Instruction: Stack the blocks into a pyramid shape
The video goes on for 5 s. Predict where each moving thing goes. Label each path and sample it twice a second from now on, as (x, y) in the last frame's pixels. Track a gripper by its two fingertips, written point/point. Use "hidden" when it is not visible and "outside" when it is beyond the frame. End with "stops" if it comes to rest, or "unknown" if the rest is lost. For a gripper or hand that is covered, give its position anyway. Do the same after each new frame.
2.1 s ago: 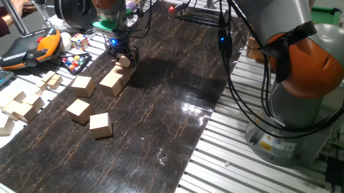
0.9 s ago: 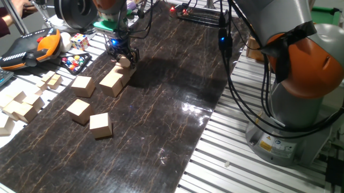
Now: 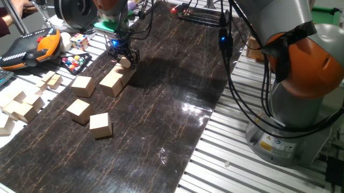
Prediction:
gripper: (118, 63)/(131, 67) (118, 63)/(131, 68) (117, 62)/(132, 67) (116, 56)/(132, 61) (112, 51)/(130, 55) (108, 58)/(123, 58) (111, 62)/(117, 61) (113, 63)/(113, 63) stops

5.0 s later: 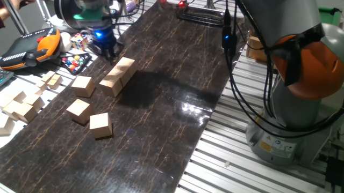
gripper: (113, 63)/(113, 63) (98, 67)/(98, 67) (89, 75)/(89, 75) (88, 76)/(88, 76) (87, 77)/(87, 77) (88, 76)/(88, 76) (88, 76)/(88, 76) (87, 76)/(87, 76) (85, 76)/(85, 76) stops

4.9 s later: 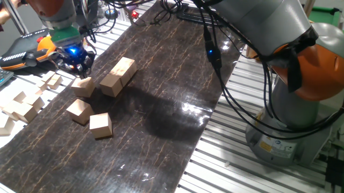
gripper: (83, 76)/(83, 76) (83, 76)/(83, 76) (83, 77)/(83, 77) (82, 77)/(82, 76) (80, 77)/(80, 77) (79, 77)/(79, 77) (77, 79)/(80, 74) (75, 83)/(82, 70) (75, 87)/(84, 71) (75, 89)/(84, 73) (76, 90)/(85, 74)

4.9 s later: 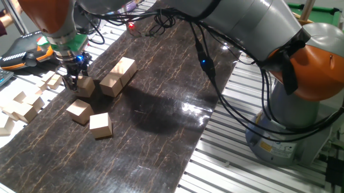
wooden cube: (83, 86) (83, 86) (83, 84) (85, 77) (93, 67) (103, 60) (109, 57) (113, 58) (117, 58) (118, 59) (119, 60)
gripper: (76, 90)/(85, 74) (77, 91)/(86, 76) (79, 90)/(85, 78) (79, 82)/(86, 70) (85, 67)/(94, 56) (96, 62)/(105, 51) (102, 60)/(111, 50) (106, 60)/(115, 50) (110, 61)/(118, 51) (111, 62)/(120, 52) (113, 63)/(121, 53)

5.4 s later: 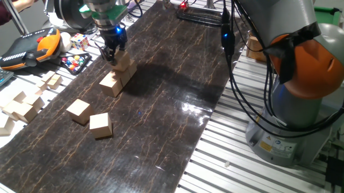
gripper: (113, 63)/(122, 53) (113, 64)/(122, 54) (113, 64)/(122, 54) (113, 64)/(122, 54) (113, 64)/(122, 54) (113, 65)/(122, 55) (113, 65)/(123, 54) (111, 64)/(123, 52) (108, 60)/(120, 47) (98, 58)/(111, 44) (85, 62)/(100, 48)

